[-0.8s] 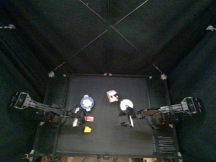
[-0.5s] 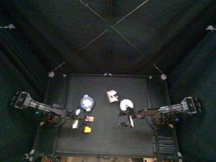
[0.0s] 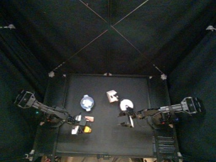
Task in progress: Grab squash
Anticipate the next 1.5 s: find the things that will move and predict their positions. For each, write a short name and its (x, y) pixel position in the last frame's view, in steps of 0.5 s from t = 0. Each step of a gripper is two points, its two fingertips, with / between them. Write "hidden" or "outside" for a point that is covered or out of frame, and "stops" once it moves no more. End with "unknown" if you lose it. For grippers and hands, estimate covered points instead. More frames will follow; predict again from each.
robot's left gripper: (87, 126)/(84, 134) (91, 130)/(88, 137) (91, 125)/(89, 133) (89, 127)/(87, 135)

